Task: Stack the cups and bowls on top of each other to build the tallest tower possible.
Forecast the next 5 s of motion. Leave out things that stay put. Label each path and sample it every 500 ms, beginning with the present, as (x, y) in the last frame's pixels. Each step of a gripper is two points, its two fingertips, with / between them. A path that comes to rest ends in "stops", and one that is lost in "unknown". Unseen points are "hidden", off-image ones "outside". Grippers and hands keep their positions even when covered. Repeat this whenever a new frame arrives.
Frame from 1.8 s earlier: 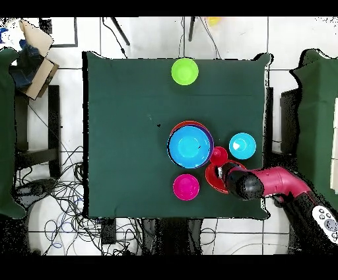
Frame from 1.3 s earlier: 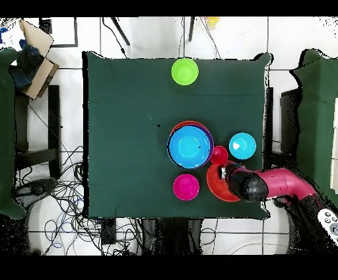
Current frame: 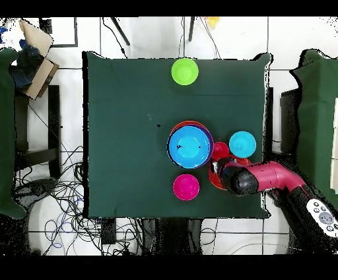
large red bowl: (230, 174) (229, 169) (230, 170) (232, 176) (233, 180) (232, 180) (237, 178) (244, 175) (245, 178) stops
small light blue bowl: (242, 144) (239, 136) (239, 138) stops
gripper: (212, 158)/(217, 157) (214, 157)/(214, 157) (216, 157)/(218, 157) (217, 159)/(227, 157) (220, 161)/(230, 160) (220, 162)/(229, 160) (207, 155)/(213, 154) (205, 156)/(205, 156) (209, 156)/(210, 156) (212, 158)/(222, 156) (219, 162)/(229, 161)

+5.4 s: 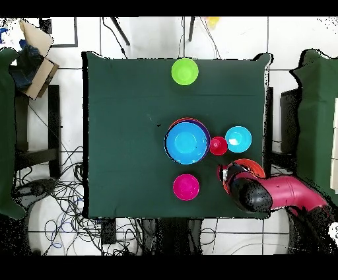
large red bowl: (244, 180) (244, 180) (239, 173) (230, 170) (231, 169) (241, 173) (243, 174) (243, 174) (244, 175) (246, 177) (247, 178)
gripper: (222, 163)/(232, 162) (224, 165)/(234, 164) (213, 169)/(220, 167) (214, 167)/(214, 167) (211, 166)/(214, 165) (214, 166)/(224, 164) (224, 164)/(234, 163) (217, 166)/(226, 163) (209, 163)/(218, 160) (210, 161)/(219, 159) (213, 163)/(222, 161)

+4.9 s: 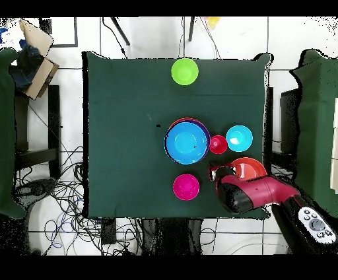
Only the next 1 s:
gripper: (211, 162)/(221, 160) (227, 171)/(237, 171) (221, 186)/(232, 185)

